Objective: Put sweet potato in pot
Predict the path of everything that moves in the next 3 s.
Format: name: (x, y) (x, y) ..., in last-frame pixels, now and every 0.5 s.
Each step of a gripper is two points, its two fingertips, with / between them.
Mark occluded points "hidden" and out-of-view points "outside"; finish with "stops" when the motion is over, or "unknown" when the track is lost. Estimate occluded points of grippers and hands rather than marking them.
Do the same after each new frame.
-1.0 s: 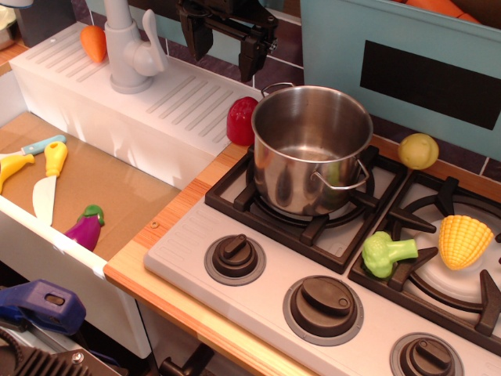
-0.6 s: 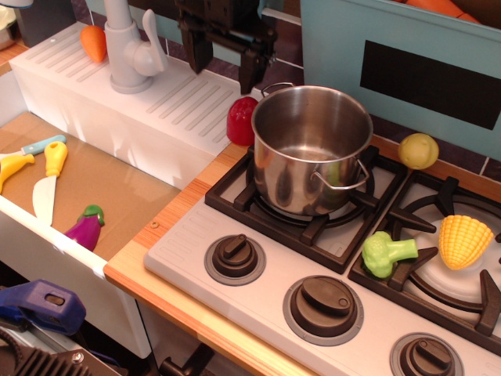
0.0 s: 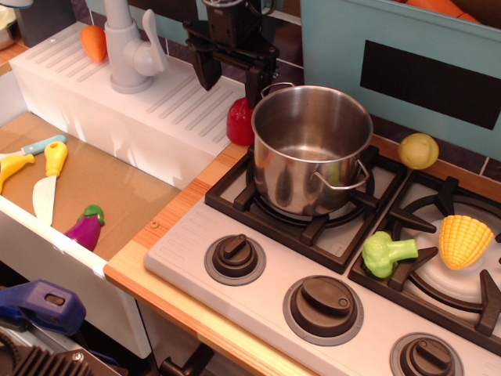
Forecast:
red toy sweet potato: (245, 121) (245, 121) (244, 121) (230, 116) (209, 91) (208, 43) (256, 30)
black robot gripper: (207, 90)/(253, 109) (215, 105)/(259, 122) (219, 123)/(263, 139) (207, 116)/(247, 133) (188, 90)/(227, 108) (186, 47)/(230, 63) (229, 31)/(279, 50)

